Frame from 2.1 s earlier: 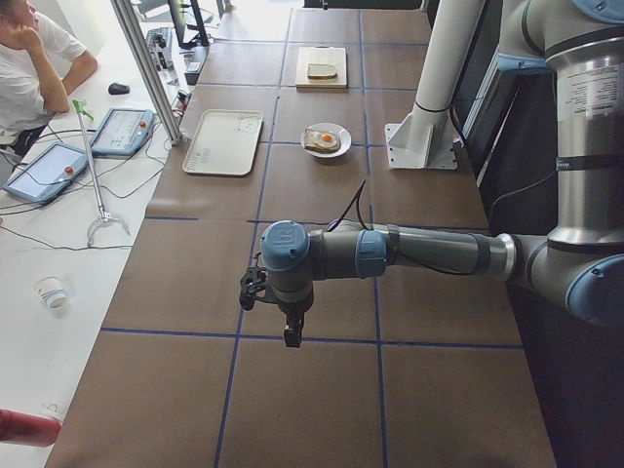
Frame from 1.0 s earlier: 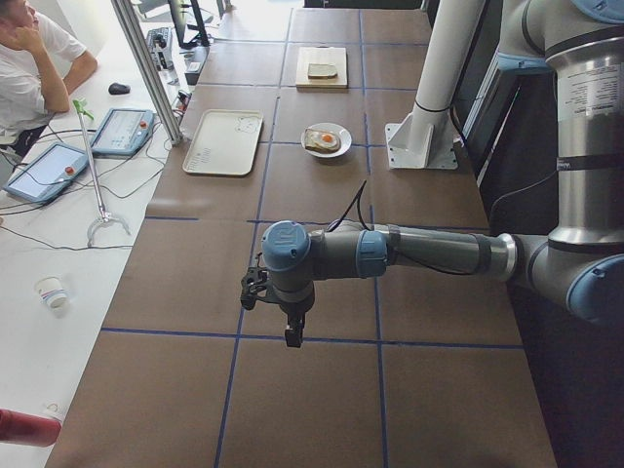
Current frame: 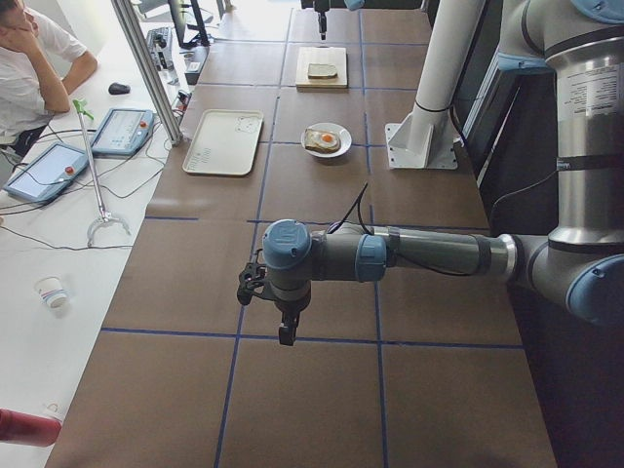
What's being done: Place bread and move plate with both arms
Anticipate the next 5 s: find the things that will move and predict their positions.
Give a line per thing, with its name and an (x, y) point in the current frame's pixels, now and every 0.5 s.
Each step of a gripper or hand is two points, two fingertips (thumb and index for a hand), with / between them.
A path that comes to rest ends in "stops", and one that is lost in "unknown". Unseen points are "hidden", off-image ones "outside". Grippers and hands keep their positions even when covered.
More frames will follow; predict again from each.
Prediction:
robot's right gripper: (326, 41)/(324, 34) (324, 57)/(323, 51) (321, 63)/(321, 57) (321, 67)/(322, 61) (322, 68)/(323, 62) (323, 68)/(324, 63) (323, 68)/(324, 64) (324, 68)/(324, 65) (325, 67)/(326, 67) (326, 64)/(326, 64) (319, 72)/(319, 72)

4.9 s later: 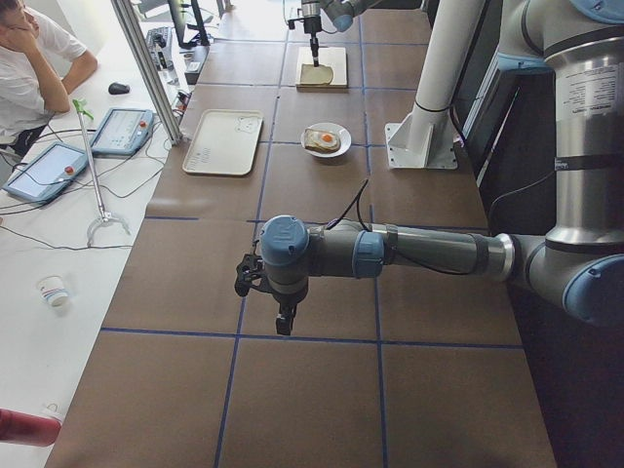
plain bread slice: (317, 75) (318, 96) (320, 116) (321, 133) stops
robot's left gripper: (289, 328)/(297, 293) (288, 326)/(297, 291) (288, 325)/(297, 290) (287, 323)/(296, 288) (287, 323)/(296, 288) (287, 321)/(296, 287) (287, 320)/(296, 286) (287, 320)/(296, 285) (288, 304)/(296, 270) (291, 254)/(295, 224) (308, 196)/(308, 171)
robot's right gripper: (319, 68)/(319, 68) (324, 98)/(324, 98) (321, 118)/(321, 118) (322, 125)/(322, 124) (326, 125)/(326, 125) (325, 127)/(325, 127) (324, 128)/(324, 128) (324, 129)/(323, 128) (324, 115)/(322, 113) (322, 84)/(323, 81) (317, 70)/(320, 65)

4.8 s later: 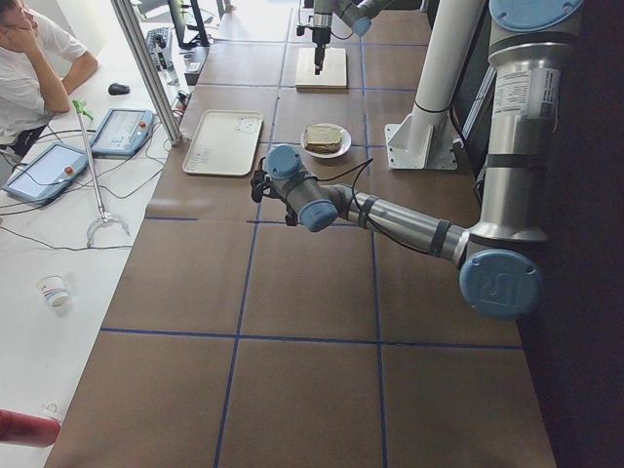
robot's left gripper: (297, 219)/(299, 191) (324, 179)/(322, 156) (329, 161)/(326, 139) (325, 158)/(322, 136) (326, 160)/(323, 138) (327, 163)/(324, 142) (328, 161)/(325, 146) (330, 159)/(328, 148) stops

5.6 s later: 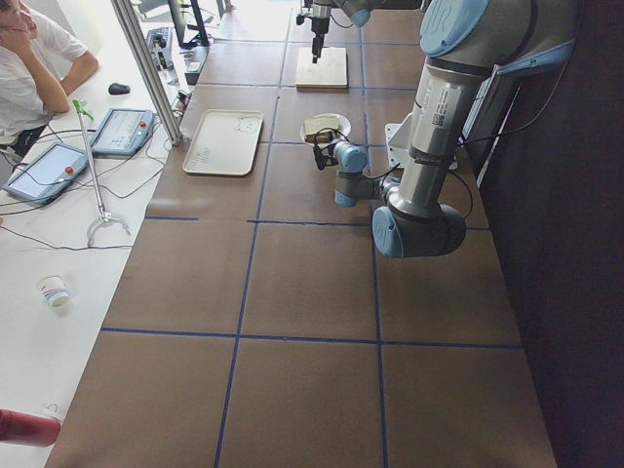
plain bread slice: (322, 128) (291, 124) (260, 120) (234, 119) (223, 128) (218, 133) stops
round white plate: (325, 131) (295, 126) (266, 122) (240, 121) (228, 131) (223, 136) stops
toast with fried egg: (322, 133) (291, 129) (261, 125) (235, 124) (224, 133) (219, 138) stops
robot's left gripper: (332, 143)/(332, 142) (318, 134)/(318, 133) (283, 128)/(282, 127) (245, 133)/(244, 132) (236, 142)/(235, 141) (235, 147)/(234, 146) (238, 151)/(237, 149) (240, 156)/(236, 148) (236, 156)/(232, 148) (237, 172)/(234, 158) (219, 211)/(219, 194)
robot's right gripper: (317, 64)/(320, 59) (317, 62)/(321, 57) (318, 58)/(322, 53) (319, 51)/(324, 47) (320, 50)/(325, 46) (320, 50)/(325, 46) (320, 50)/(325, 46) (320, 49)/(325, 45) (320, 48)/(324, 45) (317, 43)/(322, 40) (316, 38)/(320, 34)

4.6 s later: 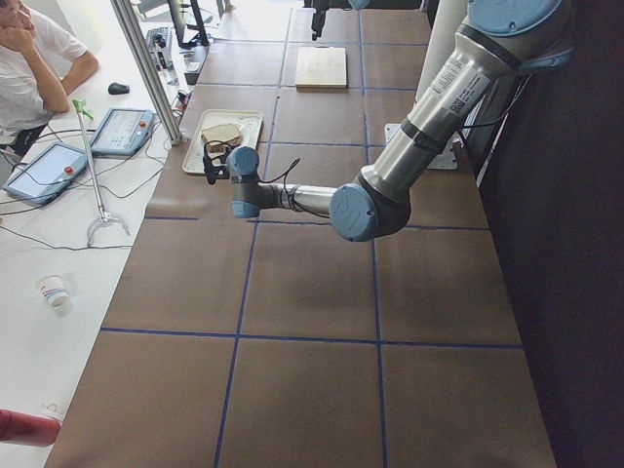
person's hand: (28, 23)/(5, 28) (30, 21)/(9, 25) (31, 19)/(13, 22) (30, 18)/(12, 22) (30, 17)/(12, 21) (29, 17)/(13, 17) (30, 17)/(16, 12) (30, 17)/(19, 6) stops
robot's left gripper: (234, 180)/(231, 164) (212, 223)/(213, 205) (191, 251)/(199, 233) (228, 287)/(239, 267) (276, 316)/(284, 288) (288, 311)/(295, 277) (286, 310)/(294, 276) (283, 309)/(291, 275) (283, 308)/(292, 274) (280, 328)/(290, 295) (285, 330)/(292, 295)
robot's right gripper: (316, 41)/(321, 38) (316, 37)/(319, 32) (318, 27)/(319, 22) (327, 23)/(326, 18) (329, 20)/(328, 14) (328, 18)/(327, 11) (331, 16)/(329, 9) (336, 4)/outside stops

